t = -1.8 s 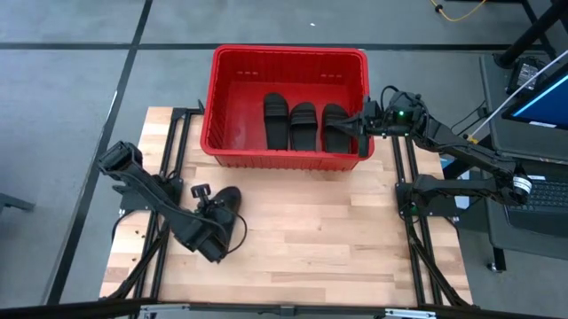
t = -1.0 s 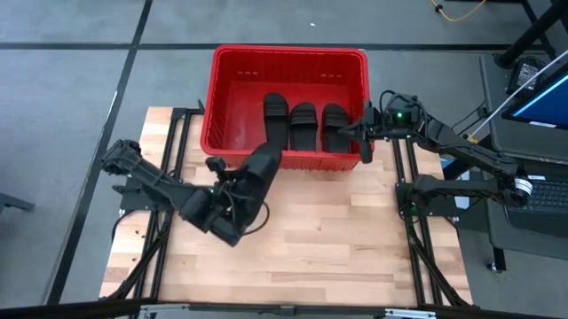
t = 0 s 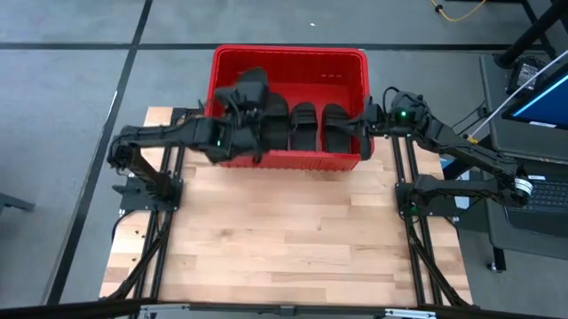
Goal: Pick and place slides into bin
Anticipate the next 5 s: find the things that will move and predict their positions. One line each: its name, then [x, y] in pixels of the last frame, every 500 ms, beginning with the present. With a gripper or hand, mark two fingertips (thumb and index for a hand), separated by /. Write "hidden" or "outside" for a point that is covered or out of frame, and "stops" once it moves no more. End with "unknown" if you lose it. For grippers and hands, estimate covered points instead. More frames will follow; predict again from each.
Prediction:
black slide sandal: [249, 106] [250, 87] [250, 85] [249, 96] [247, 108] [246, 116] stops
left gripper: [253, 101]/[248, 99] [254, 81]/[250, 78] [254, 78]/[251, 74] [253, 90]/[251, 86] [252, 103]/[250, 99] [252, 111]/[249, 108] [252, 115]/[249, 111] [252, 115]/[250, 112] [253, 115]/[250, 111] [254, 116]/[250, 108] [255, 118]/[250, 105]
human hand: outside outside [173, 315]/[189, 304] [176, 315]/[191, 304] [181, 315]/[195, 305] [185, 316]/[197, 307] [186, 316]/[197, 308] [185, 312]/[198, 304] [186, 309]/[201, 300] [187, 306]/[202, 297] [188, 305]/[202, 294]

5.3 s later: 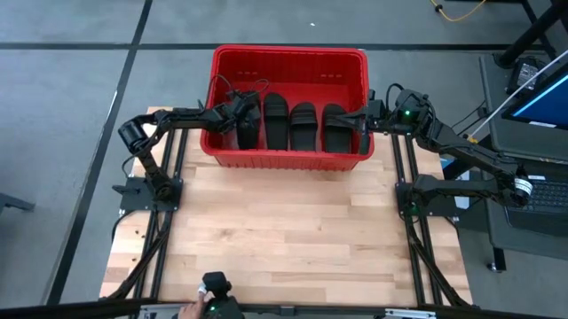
left gripper: [256, 119]/[250, 105] [254, 118]/[251, 102] [245, 121]/[245, 106] [241, 116]/[240, 113] [244, 157]/[244, 155] [235, 161]/[235, 159] [226, 164]/[226, 162] [223, 180]/[223, 178] [224, 182]/[224, 180] [225, 177]/[225, 175] [225, 175]/[225, 174]
right gripper: [333, 115]/[333, 118] [334, 116]/[334, 119] [335, 116]/[335, 119] [339, 124]/[339, 127] [328, 160]/[328, 162] [338, 158]/[338, 160] [347, 156]/[347, 158] [357, 162]/[357, 164] [362, 169]/[362, 170] stops

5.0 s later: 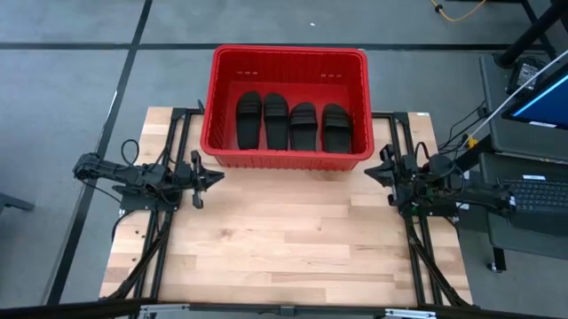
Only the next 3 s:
right gripper: [364, 170]/[364, 172] [359, 178]/[359, 180] [357, 184]/[357, 186] [357, 184]/[357, 186] [358, 191]/[358, 193] stops

